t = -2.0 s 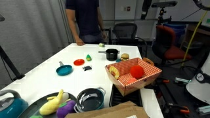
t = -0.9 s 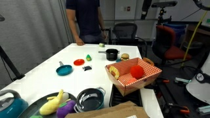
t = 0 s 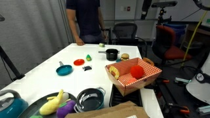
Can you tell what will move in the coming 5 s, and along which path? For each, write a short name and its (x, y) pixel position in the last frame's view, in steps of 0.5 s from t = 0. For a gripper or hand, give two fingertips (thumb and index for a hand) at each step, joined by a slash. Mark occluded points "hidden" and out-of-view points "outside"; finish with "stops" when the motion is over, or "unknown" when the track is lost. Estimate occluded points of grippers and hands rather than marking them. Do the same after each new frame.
hand on the left: (84, 44)/(82, 45) (84, 44)/(82, 45) (83, 43)/(80, 44) (81, 41)/(78, 43) (72, 39)/(70, 40) (58, 41)/(57, 43) (40, 48)/(40, 51) (23, 55)/(23, 59) outside outside outside
hand on the right: (104, 37)/(105, 39) (104, 37)/(105, 39) (103, 37)/(104, 39) (101, 36)/(102, 39) (94, 36)/(95, 38) (84, 37)/(84, 40) (70, 45)/(71, 47) (57, 52)/(58, 55) (53, 59)/(56, 61) (58, 63)/(62, 65) (62, 64)/(66, 66)

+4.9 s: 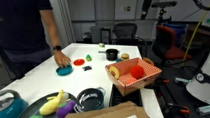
hand on the right: (59, 66)/(63, 69) (66, 60)/(72, 61) (36, 67)/(44, 74) (46, 66)/(50, 72) (46, 64)/(49, 69) (41, 63)/(44, 64) (42, 66)/(47, 66) stops
hand with pink sleeve: outside outside outside outside outside outside outside outside outside (54, 85)/(58, 84) (49, 90)/(56, 88)

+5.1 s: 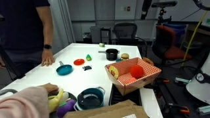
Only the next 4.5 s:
glass pot lid: (89, 100) (88, 99) (88, 99) (87, 99) (87, 99) (87, 99) (87, 99) (89, 100) (92, 101) (93, 101)
hand on the left: (6, 66)/(6, 68) (6, 66)/(6, 68) (4, 66)/(4, 69) (2, 66)/(3, 69) outside (3, 68)/(2, 70) outside (5, 66)/(4, 69) outside outside
hand on the right: (42, 66)/(47, 66) (42, 65)/(47, 66) (39, 66)/(45, 67) (37, 68)/(42, 68) (34, 69)/(40, 69) (34, 69)/(40, 69) (34, 69)/(40, 69) (34, 70)/(40, 69) (34, 71)/(40, 71) (33, 71)/(40, 71)
gripper: (144, 16)/(143, 20) (144, 16)/(143, 20) (144, 16)/(143, 20) (144, 16)/(143, 20) (144, 16)/(143, 20) (144, 16)/(143, 20) (149, 18)/(147, 23) (167, 20)/(164, 25) (182, 14)/(179, 20) (189, 11)/(186, 16)

